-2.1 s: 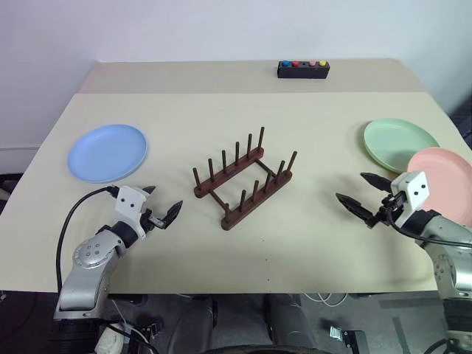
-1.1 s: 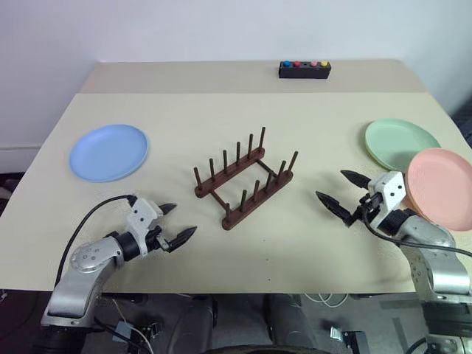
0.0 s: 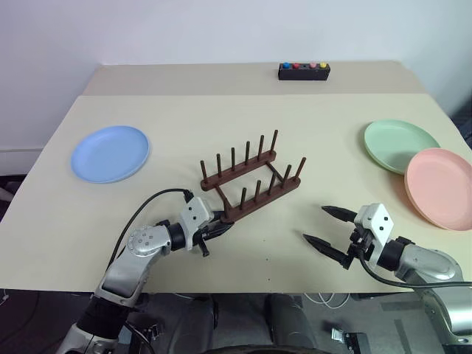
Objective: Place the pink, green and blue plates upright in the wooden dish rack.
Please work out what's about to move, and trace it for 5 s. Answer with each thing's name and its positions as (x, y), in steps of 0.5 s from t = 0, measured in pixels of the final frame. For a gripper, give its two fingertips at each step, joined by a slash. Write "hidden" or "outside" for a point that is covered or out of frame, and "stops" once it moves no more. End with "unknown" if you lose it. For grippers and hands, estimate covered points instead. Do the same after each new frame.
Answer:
wooden dish rack: (252, 178) (283, 177) (316, 179) (316, 179) (316, 179) (315, 178) (313, 170) (310, 160) (309, 155) stops
left gripper: (231, 215)/(234, 223) (252, 205)/(255, 215) (274, 196)/(278, 209) (267, 199)/(269, 209) (263, 208)/(264, 213) (278, 218)/(278, 221) (280, 202)/(281, 205) (276, 189)/(277, 191) (272, 183)/(274, 185) (273, 206)/(274, 209) (276, 208)/(278, 211)
right gripper: (303, 235)/(321, 207) (309, 237)/(329, 211) (321, 243)/(346, 220) (338, 233)/(352, 220) (355, 221)/(358, 218) (357, 209)/(360, 206) (351, 198)/(354, 196) (345, 189)/(348, 186) (344, 190)/(347, 187) (384, 195)/(412, 182) (404, 204)/(411, 202)

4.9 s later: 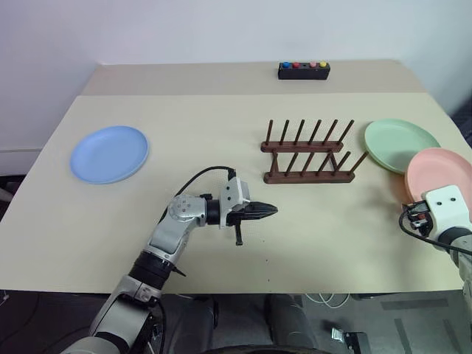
pink plate: (445, 188) (455, 183) (407, 57) (359, 69) (358, 81) (363, 93) (365, 101) (366, 113) (363, 129) stops
left gripper: (277, 208)/(278, 211) (274, 208)/(276, 211) (276, 204)/(277, 207) (271, 205)/(272, 208) (267, 204)/(268, 207) stops
right gripper: (402, 204)/(410, 203) (414, 201)/(417, 199) (373, 106)/(385, 101) (356, 93)/(362, 91) (362, 96)/(367, 93) (370, 104)/(375, 102) (374, 110)/(379, 108) (381, 114)/(390, 110) (391, 128)/(411, 117) (398, 184)/(428, 161) (383, 175)/(400, 167)

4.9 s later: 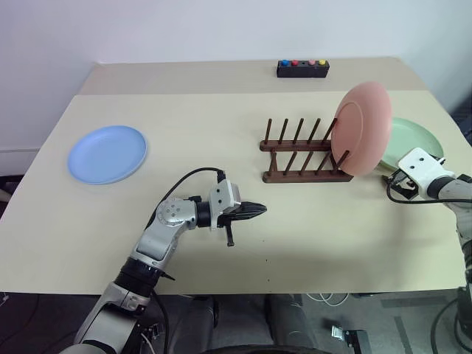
green plate: (406, 146) (420, 142) (381, 81) (342, 21) (324, 76) (327, 95) (327, 106) (326, 118) (324, 129) stops
left gripper: (265, 206)/(267, 209) (263, 206)/(264, 210) (257, 197)/(259, 201) (252, 188)/(254, 191) (244, 180)/(245, 183) (244, 180)/(245, 183) (244, 181)/(246, 184) (244, 181)/(246, 184) (244, 181)/(246, 184) (146, 129)/(174, 133) (83, 143)/(97, 147)
right gripper: (381, 176)/(400, 167) (390, 173)/(398, 167) (360, 127)/(371, 121) (330, 80)/(344, 74) (318, 114)/(326, 110) (322, 121)/(328, 119) (324, 122)/(337, 113) (326, 123)/(347, 105) (327, 124)/(358, 97) (278, 154)/(297, 106) (256, 176)/(269, 128)

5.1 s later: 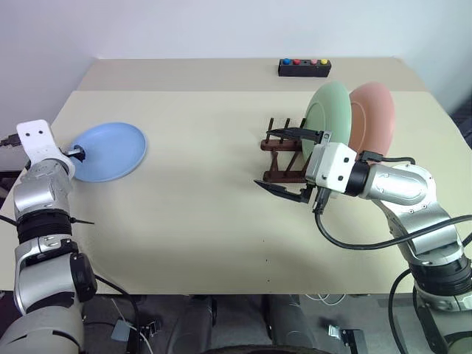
blue plate: (108, 153) (110, 153) (153, 125) (225, 79) (259, 65) (261, 74) (268, 70) (266, 31) (272, 60) (279, 89) (284, 106)
left gripper: (74, 150)/(83, 154) (77, 161)/(83, 159) (112, 128)/(115, 127) (172, 66)/(176, 64) (199, 46)/(204, 44) (206, 50)/(211, 49) (77, 24)/(123, 8) (167, 136)/(195, 150) (187, 149)/(213, 168) (208, 162)/(230, 185) (216, 167)/(237, 192)
right gripper: (254, 180)/(265, 132) (257, 181)/(269, 135) (258, 180)/(271, 134) (263, 153)/(275, 109) (261, 142)/(268, 106) (261, 133)/(260, 129) (268, 129)/(265, 125) (253, 92)/(265, 86) (262, 106)/(271, 102) (270, 119)/(277, 117) (277, 125)/(283, 124)

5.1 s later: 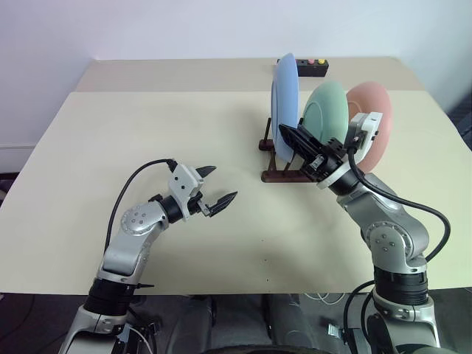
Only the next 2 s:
blue plate: (285, 108) (286, 129) stops
left gripper: (216, 167)/(237, 192) (216, 167)/(237, 192) (217, 167)/(238, 192) (210, 167)/(232, 191) (204, 171)/(224, 195)
right gripper: (279, 125)/(285, 124) (265, 136)/(295, 121) (271, 131)/(302, 111) (327, 162)/(358, 135) (382, 201)/(416, 173)

